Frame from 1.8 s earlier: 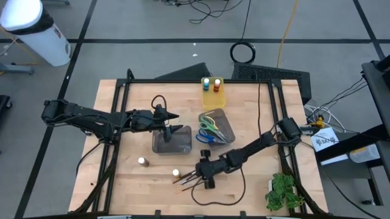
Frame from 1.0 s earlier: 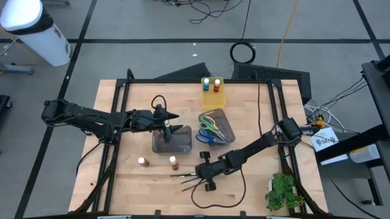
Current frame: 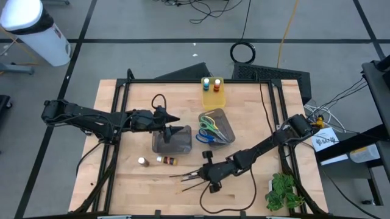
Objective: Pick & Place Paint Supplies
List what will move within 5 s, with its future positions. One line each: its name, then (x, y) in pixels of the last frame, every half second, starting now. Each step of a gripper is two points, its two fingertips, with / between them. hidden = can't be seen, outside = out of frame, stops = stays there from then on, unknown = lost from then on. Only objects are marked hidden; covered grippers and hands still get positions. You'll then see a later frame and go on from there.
thin black paintbrush: (183, 175) (191, 160) (180, 144) (174, 145) stops
thin gold-tipped paintbrush: (192, 187) (192, 187) (192, 187) (192, 187) (192, 187) (192, 186) (193, 184) (193, 181) (187, 172) (175, 147) (174, 148)
robot's left gripper: (181, 118)/(184, 127) (183, 118)/(185, 127) (184, 120)/(185, 130) (183, 131)/(183, 142) (184, 135)/(185, 146) (185, 135)/(186, 146) (185, 135)/(186, 146) (186, 143)/(186, 154) (188, 138)/(187, 150) (187, 136)/(186, 148) (186, 144)/(184, 156)
robot's right gripper: (197, 174)/(197, 174) (185, 159)/(185, 159) (182, 145)/(182, 142) (188, 175)/(186, 166) (198, 190)/(197, 183) (204, 181)/(204, 179) (201, 179)/(201, 179) (199, 181)/(199, 181) (187, 170)/(187, 170) (177, 145)/(177, 145) (178, 153)/(178, 146)

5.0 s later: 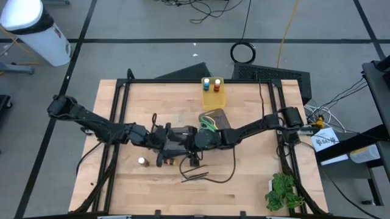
robot's left gripper: (186, 144)/(184, 156) (179, 175)/(175, 188) (178, 182)/(178, 182) (179, 184)/(179, 184) (180, 184)/(180, 184) (180, 184)/(180, 184) (179, 179)/(179, 179) (178, 179)/(178, 179) stops
robot's right gripper: (178, 153)/(178, 146) (192, 179)/(190, 171) (197, 185)/(196, 178) (197, 184)/(196, 178) (197, 184)/(196, 177) (197, 184)/(196, 177) (197, 184)/(196, 177) (197, 184)/(196, 177) (199, 183)/(199, 177) (201, 183)/(200, 177) (203, 181)/(203, 175)

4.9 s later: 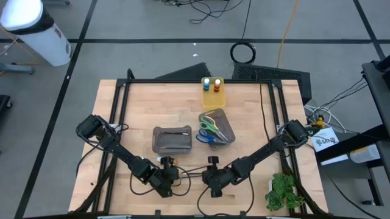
slender dark paintbrush: (193, 173) (193, 174) (194, 175) (191, 178) (177, 147) (174, 143) stops
robot's left gripper: (176, 176)/(176, 177) (176, 177)/(176, 177) (178, 178)/(178, 178) (186, 182)/(185, 183) (184, 172)/(184, 174) (184, 171)/(184, 172) (183, 180)/(183, 181) (180, 171)/(180, 172) stops
robot's right gripper: (203, 180)/(203, 175) (202, 180)/(202, 176) (202, 177)/(202, 176) (193, 178)/(193, 178) (179, 146)/(179, 146) (177, 144)/(178, 140) (186, 180)/(184, 174) (194, 195)/(193, 189) (193, 191)/(192, 185) (200, 175)/(199, 168) (201, 170)/(200, 164)

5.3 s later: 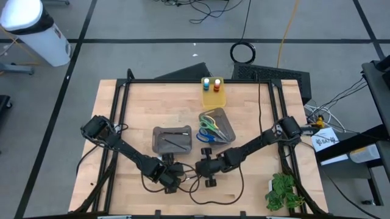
thin black paintbrush: (191, 170) (193, 171) (186, 159) (179, 146) (175, 141) (174, 136) stops
robot's left gripper: (178, 172)/(179, 173) (181, 173)/(181, 174) (182, 173)/(182, 174) (181, 169)/(181, 170) (181, 168)/(181, 169) (181, 175)/(181, 176) (189, 180)/(189, 181) (187, 179)/(187, 179) (186, 177)/(186, 177) stops
robot's right gripper: (202, 169)/(202, 166) (201, 168)/(201, 168) (190, 173)/(190, 173) (179, 147)/(179, 147) (180, 146)/(181, 141) (186, 173)/(184, 166) (195, 186)/(194, 179) (197, 185)/(195, 178) stops

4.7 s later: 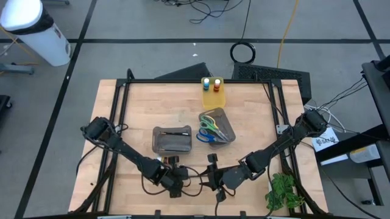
thick paintbrush with silver ferrule: (196, 176) (197, 175) (197, 175) (197, 175) (197, 175) (202, 176) (187, 159) (176, 148) stops
robot's left gripper: (186, 177)/(186, 177) (185, 175)/(185, 176) (184, 176)/(184, 176) (184, 176)/(184, 176) (184, 176)/(184, 176) (189, 175)/(189, 176) (183, 170)/(183, 171) (183, 167)/(183, 169) (177, 169)/(177, 170) (147, 161)/(148, 162) (133, 163)/(137, 169)
robot's right gripper: (199, 184)/(198, 177) (199, 184)/(198, 177) (206, 182)/(205, 176) (207, 176)/(206, 170) (215, 174)/(215, 173) (209, 177)/(209, 177) (191, 169)/(191, 169) (182, 144)/(182, 142) (180, 166)/(179, 155) (187, 178)/(185, 167) (187, 177)/(185, 167)

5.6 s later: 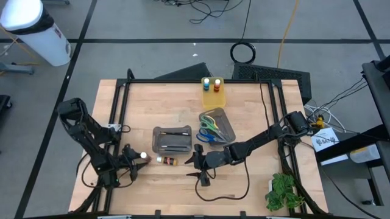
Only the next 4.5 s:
reddish-brown paint bottle: (146, 157) (149, 158) (150, 164) (161, 172) (178, 163) (183, 163) (185, 164) (186, 159) (192, 137) (197, 115)
robot's left gripper: (146, 157)/(149, 165) (152, 154)/(154, 162) (154, 165)/(155, 170) (168, 176)/(167, 181) (186, 162)/(186, 168) (189, 164)/(189, 169) (190, 162)/(190, 168) (190, 162)/(190, 167) (185, 144)/(186, 154) (181, 136)/(183, 145)
robot's right gripper: (186, 175)/(184, 164) (186, 175)/(184, 165) (186, 175)/(184, 165) (194, 186)/(190, 175) (192, 178)/(191, 166) (183, 169)/(183, 158) (181, 168)/(181, 159) (182, 164)/(182, 159) (198, 135)/(198, 131) (203, 115)/(204, 111)

